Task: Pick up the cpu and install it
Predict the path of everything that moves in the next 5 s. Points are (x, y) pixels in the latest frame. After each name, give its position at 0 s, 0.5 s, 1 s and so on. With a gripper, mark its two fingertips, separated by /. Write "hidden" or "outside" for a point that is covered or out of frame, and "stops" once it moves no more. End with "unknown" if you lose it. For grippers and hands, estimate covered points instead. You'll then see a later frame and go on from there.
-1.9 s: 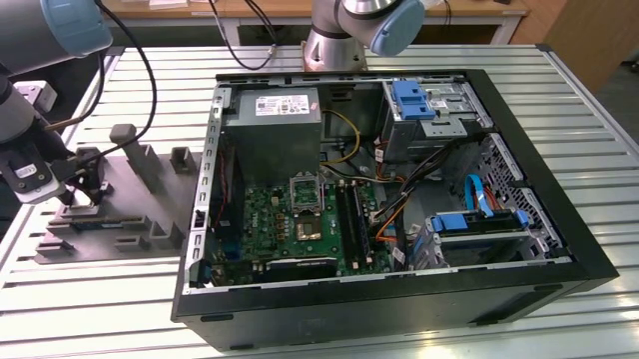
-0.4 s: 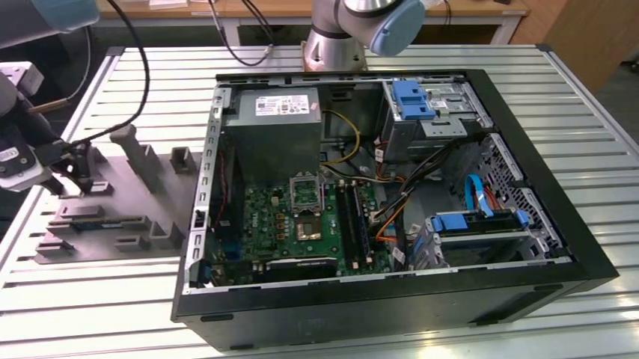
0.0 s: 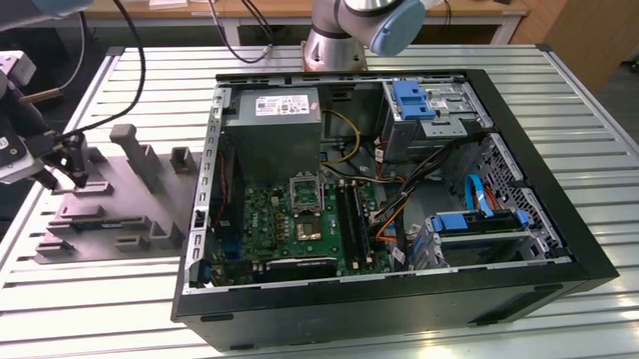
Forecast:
square silver CPU chip: (64, 182) (55, 173) (48, 166) (43, 162) (42, 161) (40, 158) (34, 153) (29, 147) (23, 142) (18, 136) (12, 131)
gripper: (87, 192)/(62, 194) (79, 183)/(53, 186) (70, 174)/(43, 177) (68, 171)/(40, 174) (68, 171)/(40, 174) (66, 169)/(38, 172) (60, 164)/(32, 166) (54, 157)/(25, 160) (49, 152)/(19, 154) (44, 147)/(14, 149) (39, 142)/(8, 144)

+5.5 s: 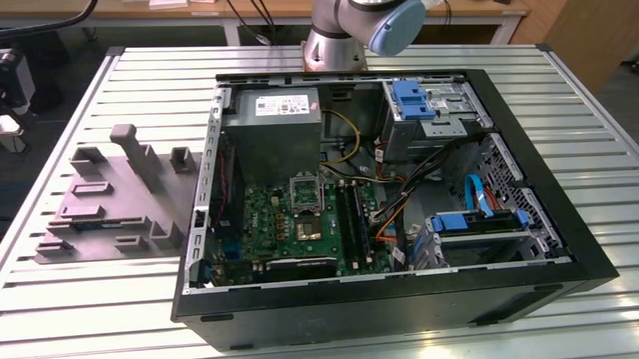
square silver CPU chip: (7, 125) (4, 120) (1, 116) hidden hidden hidden (16, 98) (32, 98) (48, 98) (64, 98) (79, 98)
gripper: (35, 137)/(3, 140) (30, 133)/outside (25, 127)/outside (16, 117)/outside (10, 112)/outside (21, 111)/outside (41, 110)/(7, 113) (61, 109)/(27, 112) (77, 109)/(44, 111) (90, 109)/(56, 111) (104, 109)/(71, 111)

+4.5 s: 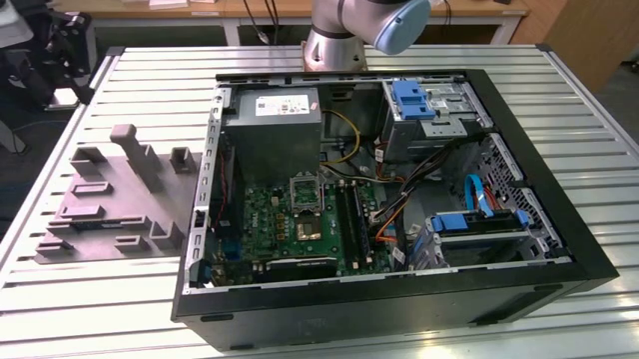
square silver CPU chip: (64, 98) (79, 98) (92, 98) (104, 98) (119, 97) (135, 97) (153, 97) (172, 97) (191, 96) (211, 96) (233, 95)
gripper: (90, 109)/(56, 111) (104, 109)/(71, 111) (119, 109)/(86, 111) (127, 109)/(95, 111) (138, 109)/(106, 110) (157, 107)/(125, 109) (176, 106)/(144, 108) (194, 105)/(163, 107) (213, 104)/(182, 106) (232, 103)/(201, 105) (250, 102)/(219, 104)

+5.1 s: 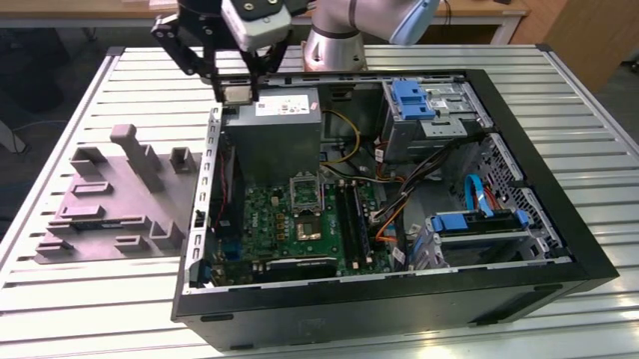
square silver CPU chip: (238, 95) (254, 95) (272, 95) (291, 95) (311, 94) (328, 94) stops
gripper: (254, 102)/(223, 104) (272, 101)/(241, 103) (290, 101)/(260, 102) (308, 100)/(278, 102) (326, 99)/(297, 101) (344, 99)/(314, 100) stops

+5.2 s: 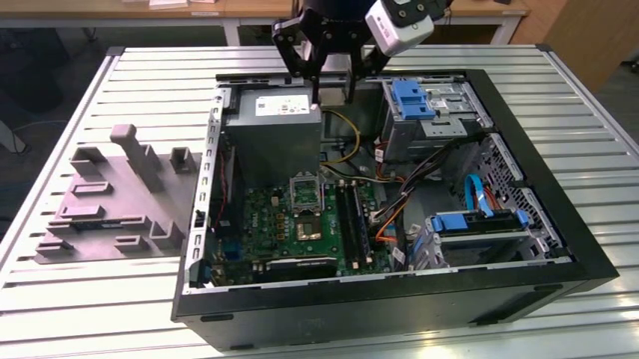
square silver CPU chip: (332, 97) (332, 98) (332, 101) (332, 102) (332, 103) (332, 104) (332, 105) (333, 108) (333, 111) (334, 114) (334, 118)
gripper: (348, 101)/(319, 103) (348, 103)/(319, 105) (348, 106)/(319, 108) (349, 107)/(319, 109) (349, 109)/(319, 110) (349, 110)/(319, 111) (349, 111)/(319, 113) (349, 113)/(320, 114) (349, 115)/(320, 116) (350, 121)/(320, 123) (351, 125)/(321, 127)

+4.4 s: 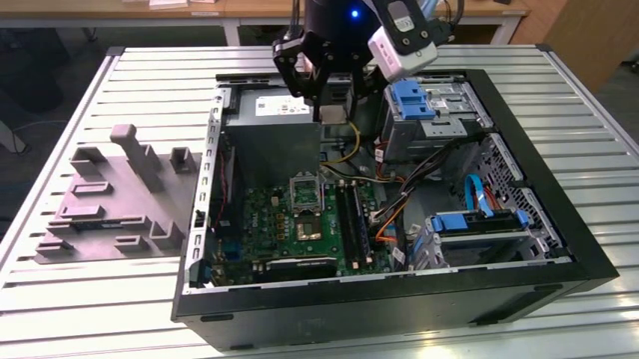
square silver CPU chip: (333, 114) (334, 117) (334, 120) (334, 122) (334, 123) (334, 124) (333, 128) stops
gripper: (350, 120)/(320, 122) (350, 124)/(321, 126) (351, 126)/(321, 128) (351, 126)/(321, 128) (351, 126)/(321, 128) (351, 128)/(321, 130) (351, 133)/(322, 135) stops

